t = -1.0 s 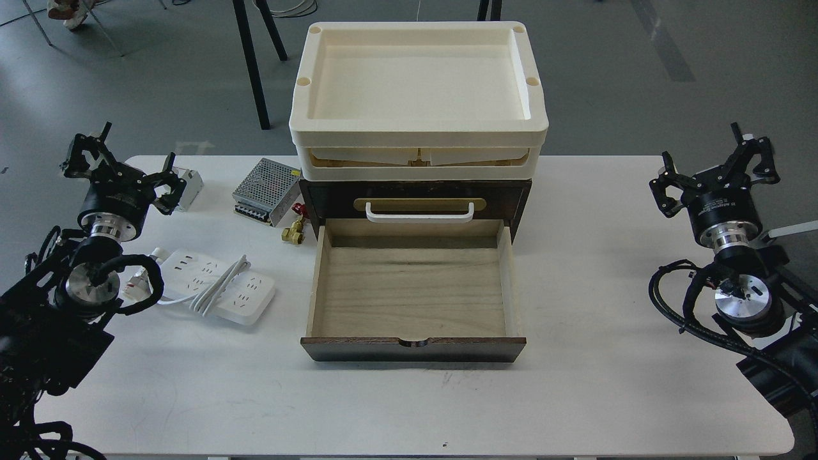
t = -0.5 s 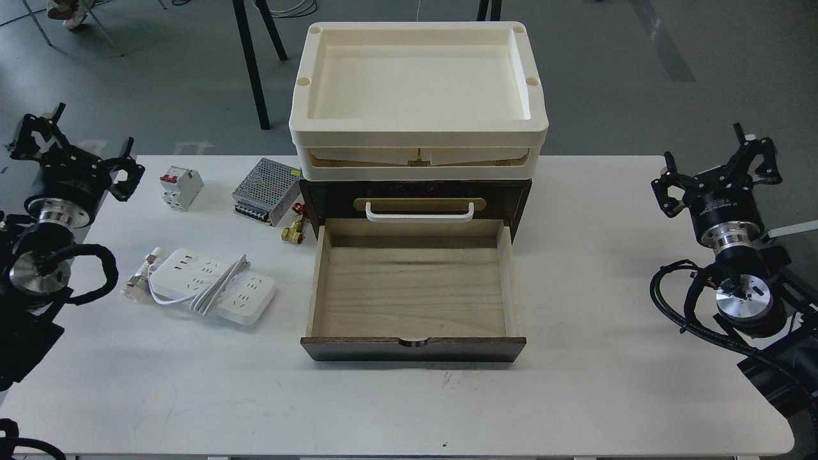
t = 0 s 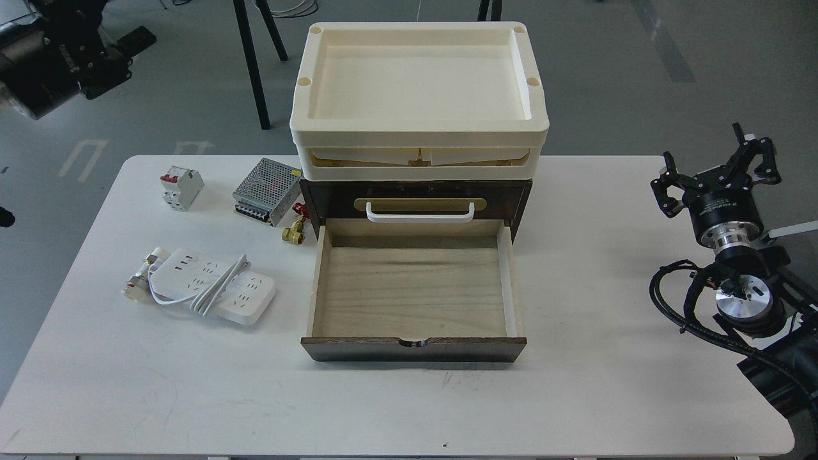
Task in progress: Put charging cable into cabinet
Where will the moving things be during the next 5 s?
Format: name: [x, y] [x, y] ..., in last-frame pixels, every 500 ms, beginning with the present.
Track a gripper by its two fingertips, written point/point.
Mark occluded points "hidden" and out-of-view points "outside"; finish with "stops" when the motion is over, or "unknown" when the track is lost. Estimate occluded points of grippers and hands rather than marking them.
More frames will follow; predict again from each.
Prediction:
white power strip with coiled cable: [212, 286] [212, 286] [212, 286] [212, 286] [211, 284] [174, 217] [226, 113] [520, 93] [532, 248] [470, 270] [413, 270]
robot's left gripper: outside/[147, 38] [247, 182]/[207, 166] [242, 265]/[207, 237] [234, 277]/[220, 268] [221, 274]/[215, 270] [171, 214]/[169, 213] [217, 69]/[215, 67] [579, 103]/[578, 100] [580, 266]/[579, 263] [466, 252]/[463, 249] [421, 262]/[417, 258]

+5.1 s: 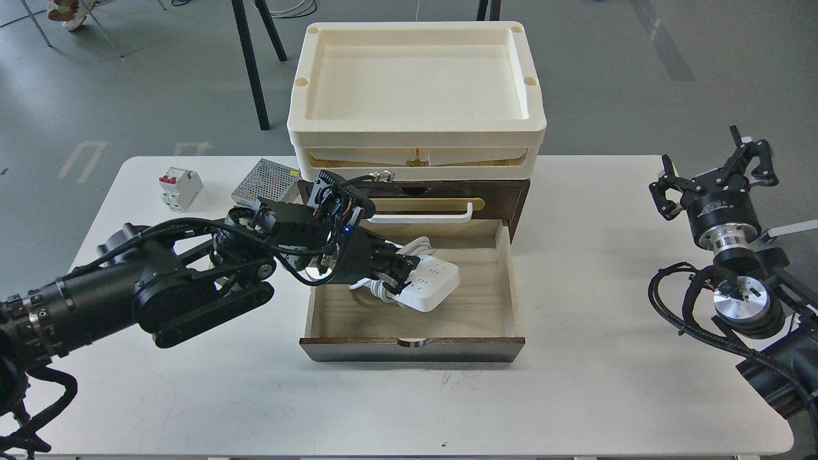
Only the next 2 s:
white power strip with coiled cable: [401, 271] [390, 288] stops
robot's left gripper: [411, 260]/[405, 254] [410, 260]/[377, 234] [512, 101]/[483, 123] outside [124, 86]/[183, 121]
robot's right gripper: [735, 123]/[671, 149] [734, 123]/[671, 149] [734, 123]/[670, 149] [733, 121]/[669, 148] [751, 111]/[683, 136]

